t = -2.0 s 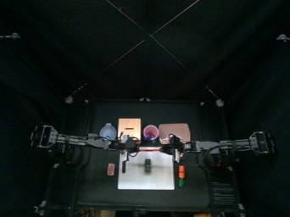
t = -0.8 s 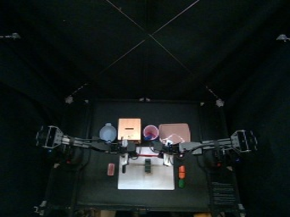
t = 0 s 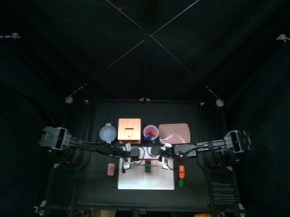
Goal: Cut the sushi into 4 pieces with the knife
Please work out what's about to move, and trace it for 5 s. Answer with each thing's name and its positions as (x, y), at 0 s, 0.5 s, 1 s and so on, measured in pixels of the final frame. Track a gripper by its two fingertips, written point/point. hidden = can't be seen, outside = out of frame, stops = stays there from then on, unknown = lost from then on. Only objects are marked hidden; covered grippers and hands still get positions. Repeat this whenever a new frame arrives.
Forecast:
dark green sushi piece: (148, 161) (148, 161) (148, 161) (148, 160) (148, 159) (148, 158) (148, 158) (148, 156) (149, 154) stops
robot's left gripper: (139, 160)/(138, 161) (139, 160)/(139, 162) (139, 162)/(139, 164) (138, 164)/(138, 165) (137, 165)/(137, 166) (137, 165)/(137, 166) (138, 163)/(137, 164) (138, 157)/(138, 159) (140, 154)/(140, 155) (140, 153)/(140, 155) (140, 161)/(140, 163)

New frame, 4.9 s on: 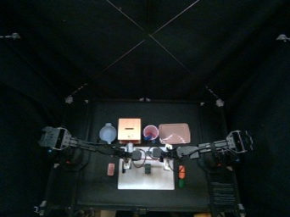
red knife: (149, 159) (149, 164) (149, 165) (148, 166) (148, 167) (148, 168) (147, 168) (147, 168) (147, 168) (148, 166) (148, 162)
dark green sushi piece: (148, 166) (148, 166) (148, 166) (148, 166) (148, 166) (148, 165) (148, 164) (148, 164) (148, 164) (148, 162) (149, 158)
robot's left gripper: (140, 160)/(140, 161) (139, 164)/(139, 165) (139, 166)/(139, 167) (139, 167)/(139, 168) (139, 168)/(139, 169) (138, 168)/(138, 170) (137, 169)/(137, 170) (137, 169)/(137, 170) (138, 167)/(138, 169) (139, 163)/(138, 165) (139, 160)/(139, 161)
robot's right gripper: (160, 161)/(160, 161) (161, 165)/(161, 164) (161, 166)/(161, 166) (161, 167)/(161, 167) (161, 168)/(161, 167) (160, 168)/(160, 167) (160, 170)/(160, 170) (160, 171)/(160, 170) (159, 168)/(159, 168) (159, 166)/(159, 165) (159, 163)/(159, 162)

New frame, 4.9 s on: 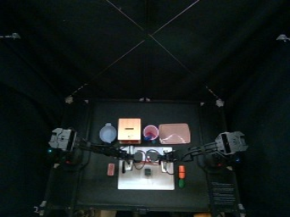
red knife: (148, 163) (148, 159) (148, 164) (148, 169) (148, 170) stops
robot's left gripper: (139, 160)/(139, 162) (139, 158)/(139, 160) (138, 166)/(138, 168) (137, 171)/(137, 173) (138, 172)/(138, 173) (138, 172)/(138, 173) (137, 173)/(137, 174) stops
robot's right gripper: (159, 163)/(159, 163) (160, 161)/(160, 160) (160, 167)/(160, 167) (160, 171)/(160, 171) stops

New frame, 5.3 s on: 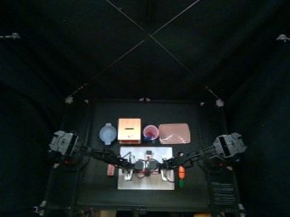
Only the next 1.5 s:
robot's left gripper: (137, 170)/(137, 171) (138, 167)/(138, 168) (138, 165)/(138, 166) (138, 163)/(138, 165)

